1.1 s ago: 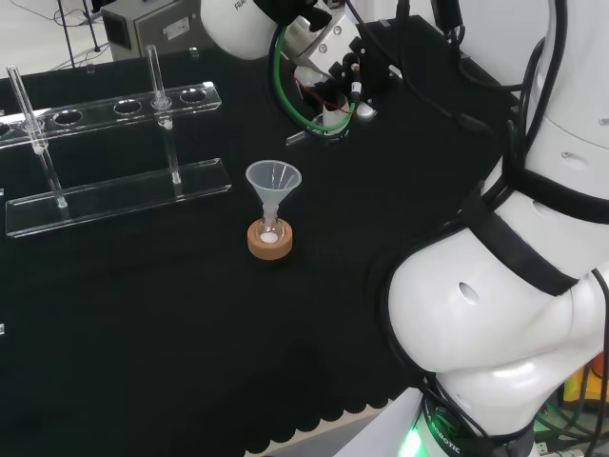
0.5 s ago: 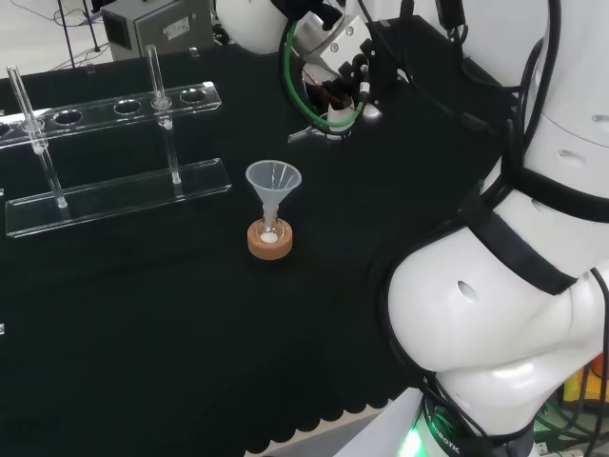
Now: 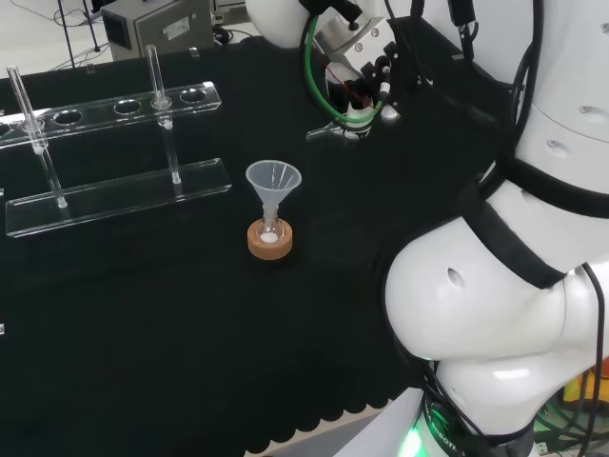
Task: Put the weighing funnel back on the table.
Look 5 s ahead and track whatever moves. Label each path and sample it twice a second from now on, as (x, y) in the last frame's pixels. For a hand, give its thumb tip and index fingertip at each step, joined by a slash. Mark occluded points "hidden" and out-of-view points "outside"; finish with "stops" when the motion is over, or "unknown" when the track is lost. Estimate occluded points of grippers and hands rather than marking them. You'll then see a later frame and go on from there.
clear glass weighing funnel: (339, 129) (325, 137) (321, 151) (319, 158) (319, 165) (319, 173) stops
five-fingered robot hand: (351, 135)/(347, 116) (339, 144)/(337, 125) (334, 157)/(333, 139) (333, 164)/(332, 147) (330, 171)/(331, 154) (328, 180)/(329, 163) (324, 184)/(325, 166) (324, 182)/(324, 165) (324, 178)/(326, 162) (326, 168)/(329, 151) (329, 156)/(333, 138)

